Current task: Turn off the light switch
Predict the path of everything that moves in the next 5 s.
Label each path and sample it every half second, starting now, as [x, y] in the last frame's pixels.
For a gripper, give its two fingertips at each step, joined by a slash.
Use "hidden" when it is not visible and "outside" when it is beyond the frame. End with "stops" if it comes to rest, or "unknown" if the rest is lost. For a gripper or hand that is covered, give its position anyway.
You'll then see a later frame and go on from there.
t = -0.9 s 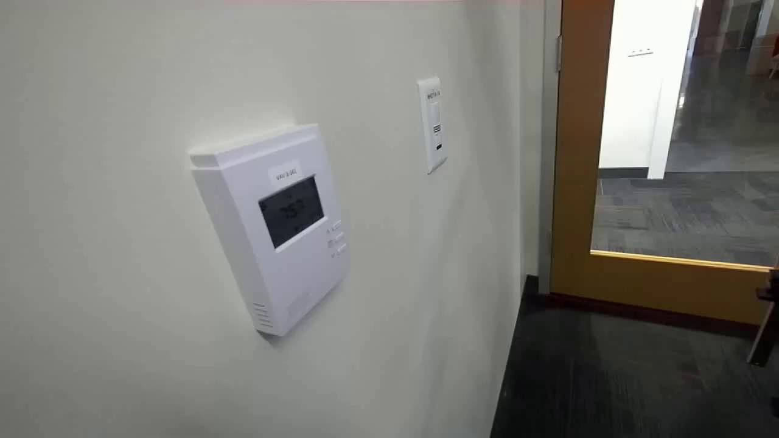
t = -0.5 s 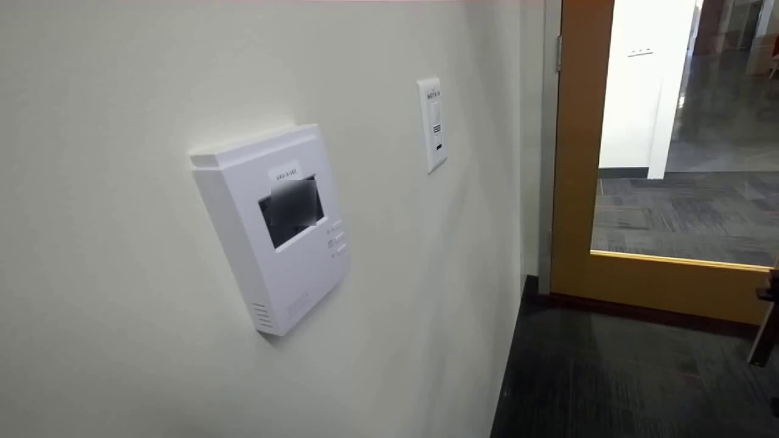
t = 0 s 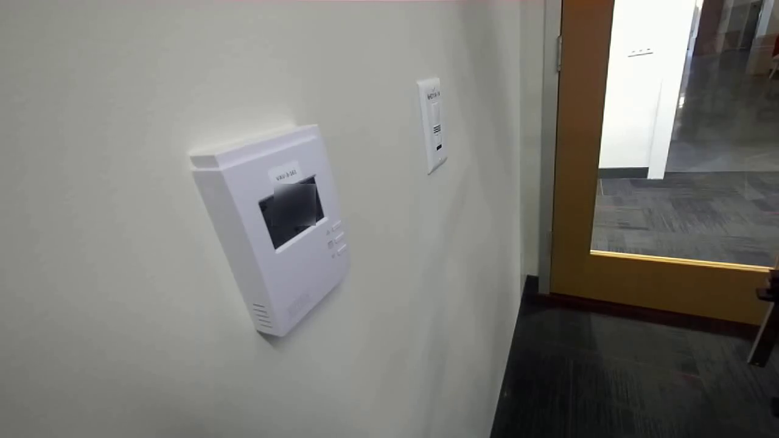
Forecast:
gripper: outside [576, 8]/[580, 2] [535, 59]/[535, 59] [531, 59]/[531, 59] [514, 88]/[514, 88] [501, 121]/[501, 121] [486, 113]/[486, 113] [485, 114]/[485, 114] [471, 117]/[471, 117] [465, 128]/[465, 128] [457, 134]/[457, 135]

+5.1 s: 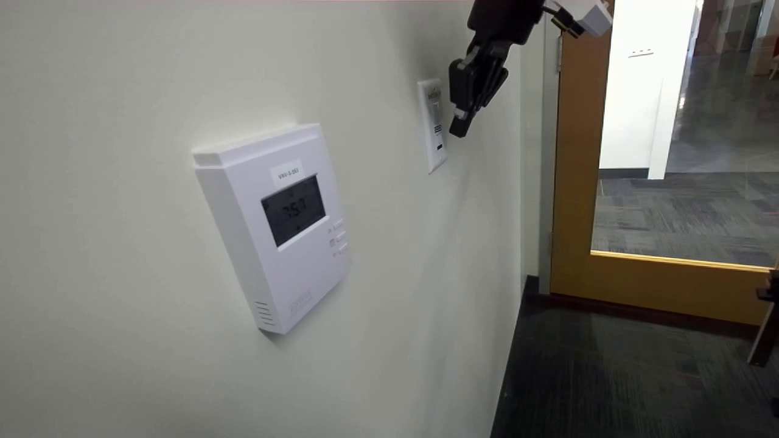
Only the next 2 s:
gripper: [456, 137]/[456, 137] [449, 144]/[448, 144] [449, 144]/[449, 144] [473, 145]/[473, 145] [490, 120]/[489, 120]

